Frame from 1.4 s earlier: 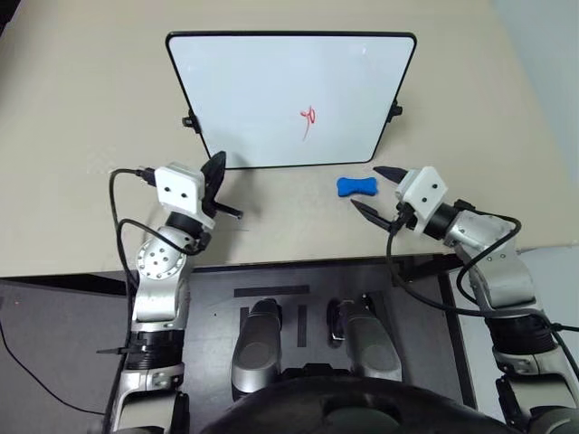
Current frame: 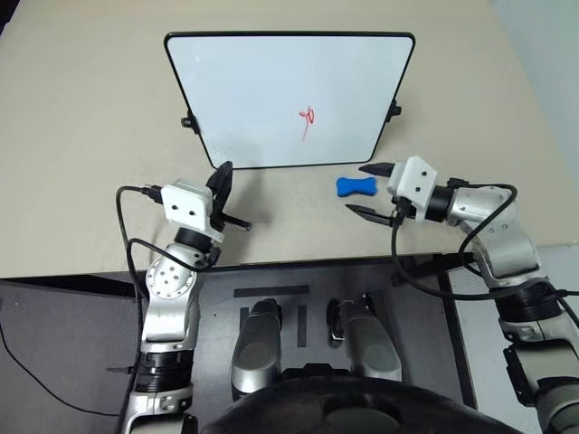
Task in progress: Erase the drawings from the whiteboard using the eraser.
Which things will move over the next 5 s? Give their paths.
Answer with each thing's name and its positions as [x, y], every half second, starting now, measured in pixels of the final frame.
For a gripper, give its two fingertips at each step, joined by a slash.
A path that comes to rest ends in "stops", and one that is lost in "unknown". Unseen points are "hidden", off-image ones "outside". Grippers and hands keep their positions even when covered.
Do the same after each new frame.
blue bone-shaped eraser: [356, 186] [356, 185] [355, 184] [355, 183] [355, 183] [356, 182] [325, 150] [308, 118] [305, 114] [304, 126] [313, 98]
right gripper: [358, 168]/[345, 205] [356, 174]/[347, 199] [353, 179]/[348, 191] [352, 182]/[348, 187] [352, 181]/[349, 186] [353, 181]/[349, 185] [323, 151]/[321, 157] [305, 122]/[305, 128] [302, 117]/[303, 123] [301, 128]/[301, 134] [310, 101]/[309, 108]

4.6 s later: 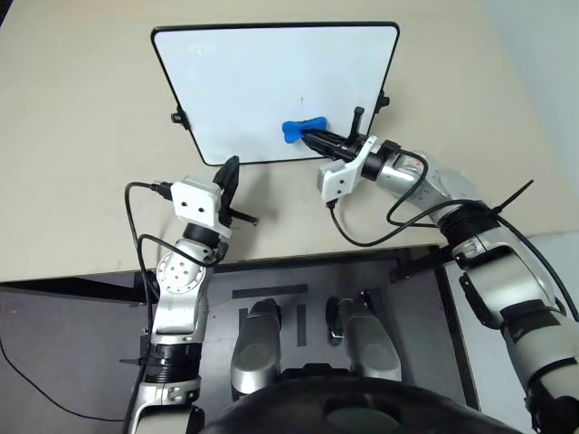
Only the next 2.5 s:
blue bone-shaped eraser: [304, 129] [316, 90] [302, 150] [324, 166] [346, 182] [351, 191]
right gripper: [301, 131]/[301, 137] [312, 93]/[311, 100] [299, 152]/[299, 158] [321, 167]/[320, 174] [343, 181]/[340, 191] [351, 186]/[344, 208]

